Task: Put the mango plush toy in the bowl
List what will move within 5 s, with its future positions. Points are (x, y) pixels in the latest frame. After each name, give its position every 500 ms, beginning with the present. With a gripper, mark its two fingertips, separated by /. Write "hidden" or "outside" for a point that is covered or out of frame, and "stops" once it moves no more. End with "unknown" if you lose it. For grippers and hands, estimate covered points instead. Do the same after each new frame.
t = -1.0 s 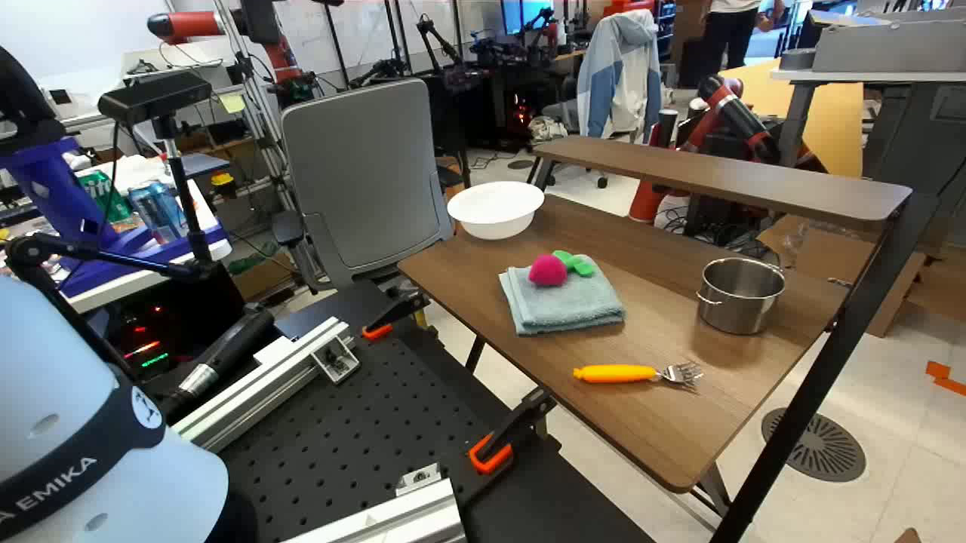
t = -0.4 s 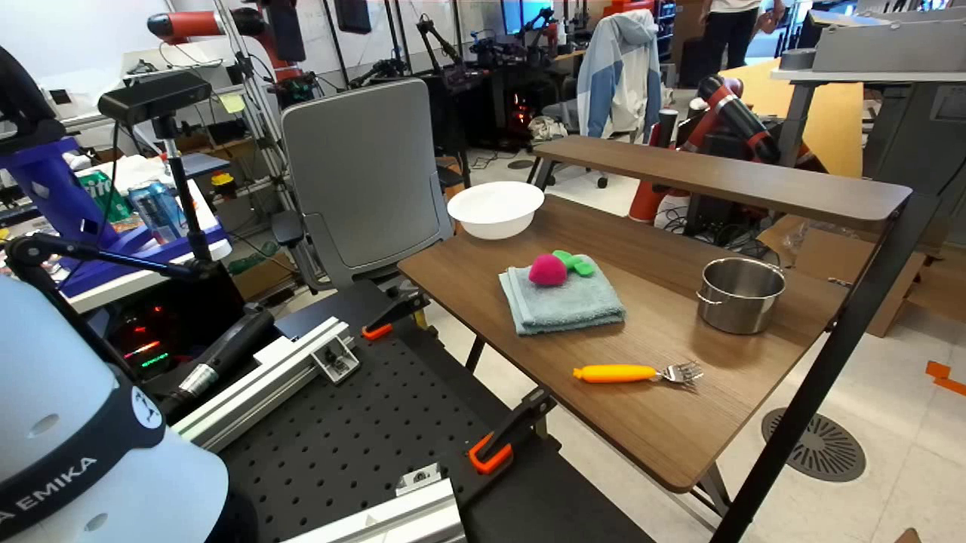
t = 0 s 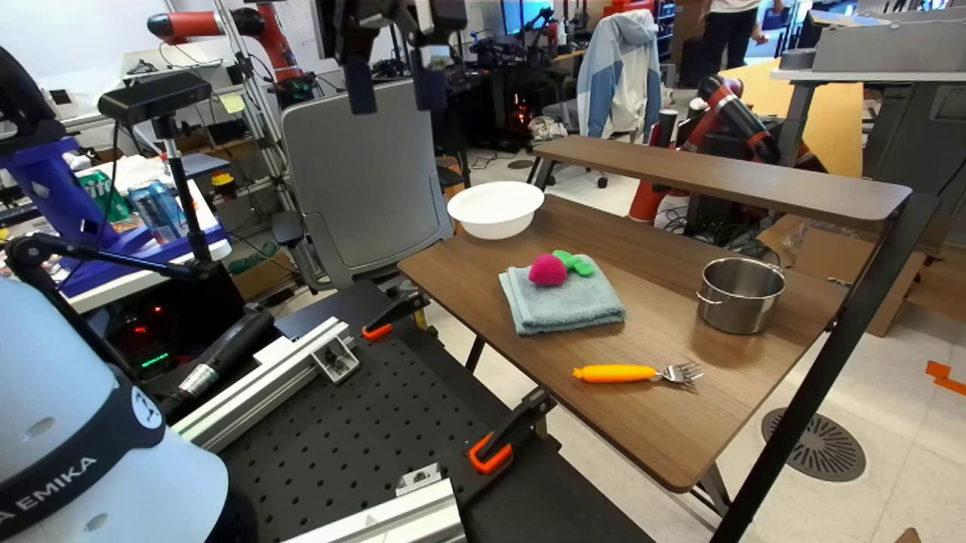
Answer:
pink plush toy with green leaves: (557, 268) (557, 268) (557, 268) (557, 268) (557, 268) (557, 268) (557, 269) (560, 258) (566, 238) (572, 219) (555, 180)
gripper: (435, 109)/(372, 114) (547, 182)/(485, 162) (588, 202)/(543, 176) (565, 214)/(536, 192) (553, 245)/(531, 225) (556, 253)/(534, 236) (558, 270)/(537, 252) (562, 281)/(546, 266) (564, 270)/(560, 266) (565, 221)/(563, 219) (549, 168)/(546, 166)

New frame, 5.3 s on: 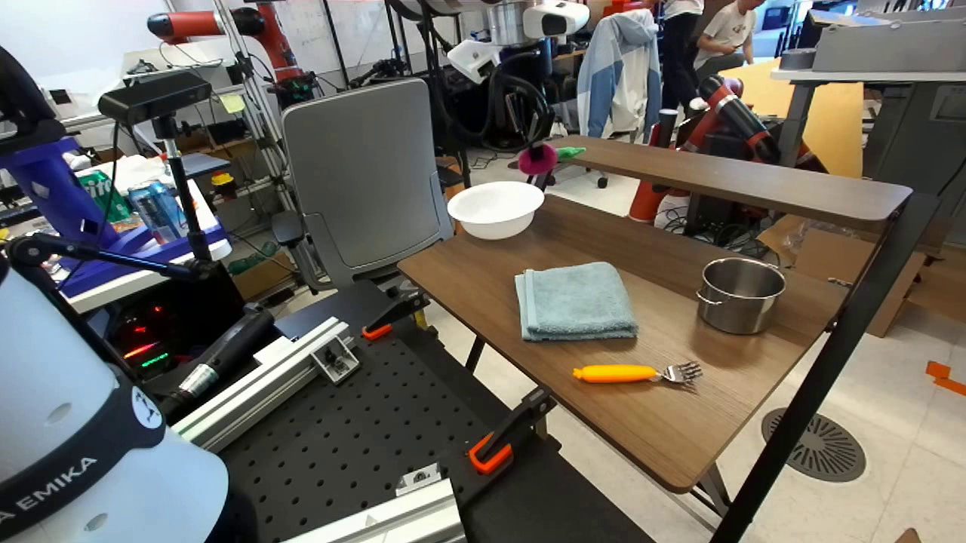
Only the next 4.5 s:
pink plush toy with green leaves: (545, 158) (534, 165) (524, 173) (517, 193) (515, 204) (515, 209) stops
gripper: (537, 159)/(535, 157) (525, 162)/(523, 160) (517, 173)/(515, 171) (511, 194)/(509, 192) (508, 205)/(506, 203) (510, 206)/(505, 202) (515, 203)/(500, 194) (512, 185)/(494, 176) (504, 171)/(485, 162) (504, 171)/(485, 162)

